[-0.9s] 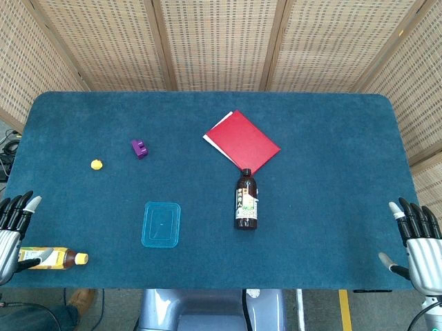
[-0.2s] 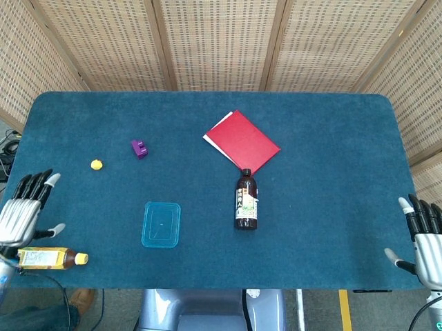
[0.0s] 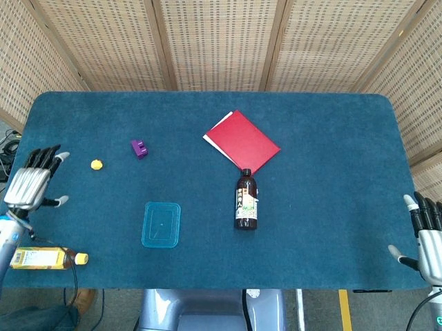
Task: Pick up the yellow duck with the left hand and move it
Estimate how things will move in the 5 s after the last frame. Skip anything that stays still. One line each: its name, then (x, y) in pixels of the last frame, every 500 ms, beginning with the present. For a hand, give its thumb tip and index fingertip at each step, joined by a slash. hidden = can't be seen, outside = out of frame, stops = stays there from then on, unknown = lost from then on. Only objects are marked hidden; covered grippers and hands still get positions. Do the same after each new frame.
yellow duck: (97, 165) (97, 165) (97, 165) (97, 167) (97, 166) (104, 160) (139, 189) (168, 211) (187, 223) (194, 224) (194, 223)
left robot hand: (67, 198)/(68, 154) (82, 170)/(84, 146) (94, 172)/(97, 157) (93, 172)/(95, 160) (93, 171)/(94, 160) (101, 165)/(102, 154) (134, 193)/(139, 182) (162, 214)/(168, 204) (181, 226)/(189, 216) (186, 228)/(199, 211) (169, 219)/(188, 185)
right robot hand: (390, 247)/(405, 197) (394, 243)/(411, 192) (392, 241)/(408, 192) (393, 241)/(409, 192) (393, 241)/(409, 192) (391, 242)/(407, 193) (391, 244)/(408, 194) (393, 244)/(411, 194) (395, 243)/(414, 193) stops

